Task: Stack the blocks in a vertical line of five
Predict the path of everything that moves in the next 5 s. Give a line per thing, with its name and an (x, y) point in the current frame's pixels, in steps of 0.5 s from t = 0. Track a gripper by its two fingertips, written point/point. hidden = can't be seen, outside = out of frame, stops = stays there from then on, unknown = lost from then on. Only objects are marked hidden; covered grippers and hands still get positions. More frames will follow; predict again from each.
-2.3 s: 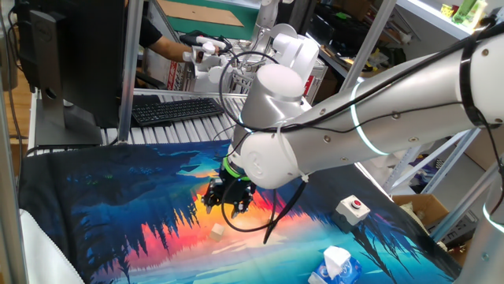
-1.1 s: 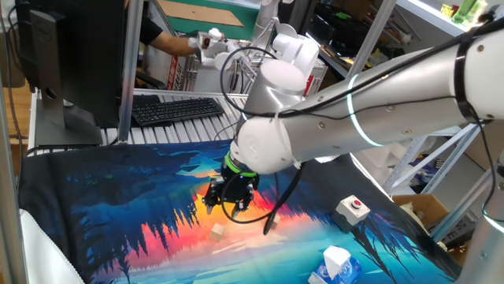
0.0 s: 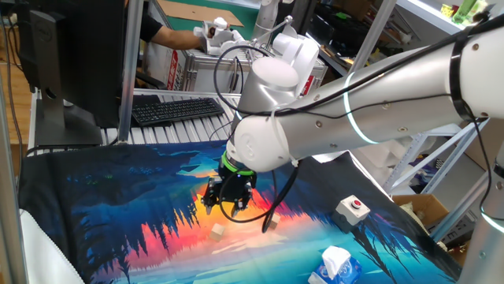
gripper: (211, 213)/(231, 215) (211, 213)/(231, 215) (211, 213)/(231, 215) (209, 215)/(230, 218) (204, 218)/(228, 223) (202, 219)/(228, 227) (202, 220)/(227, 229) (204, 223)/(223, 231) (205, 224)/(222, 230) (209, 226)/(218, 229) (210, 225)/(218, 227)

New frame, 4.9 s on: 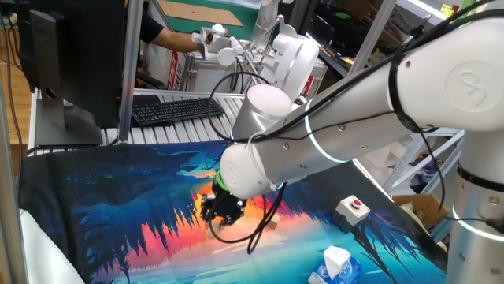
light wooden cube: (213, 231) (218, 223) (224, 211) (232, 195) (237, 185) (241, 174) (241, 171) (244, 169) (244, 172) stops
gripper: (210, 225)/(218, 227) (215, 219)/(223, 219) (219, 209)/(228, 208) (226, 191)/(234, 190) (233, 179)/(240, 177) (235, 173)/(242, 171) stops

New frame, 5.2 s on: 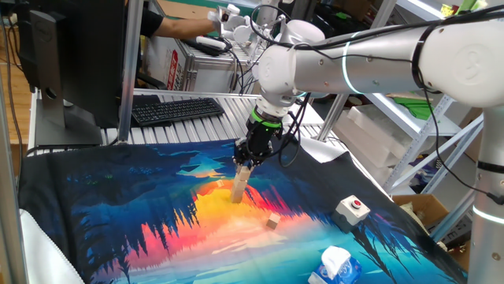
gripper: (239, 171)/(246, 172) (239, 172)/(246, 172) (238, 172)/(246, 172) (238, 172)/(246, 172) (237, 172)/(248, 173) (235, 171)/(251, 172) (234, 168)/(257, 171) (239, 168)/(261, 170) (245, 169)/(266, 169) stops

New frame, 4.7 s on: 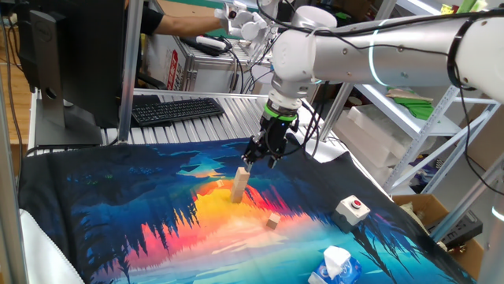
gripper: (248, 171)/(268, 167) (248, 171)/(269, 167) (250, 173)/(267, 169) (255, 171)/(260, 170) (258, 171)/(258, 171) (258, 171)/(258, 171) (258, 171)/(258, 171) (258, 171)/(258, 171) (258, 171)/(258, 171) (257, 171)/(258, 171) (252, 172)/(265, 170)

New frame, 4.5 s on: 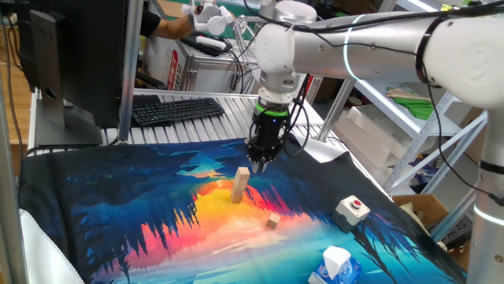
gripper: (257, 171)/(259, 171) (251, 172)/(267, 170) (260, 177)/(277, 174) (269, 182)/(286, 180) (275, 188)/(291, 185) (277, 193)/(293, 189) (275, 196)/(290, 192) (272, 204)/(287, 199) (268, 209)/(283, 204) (264, 216)/(279, 210) (263, 220)/(277, 214)

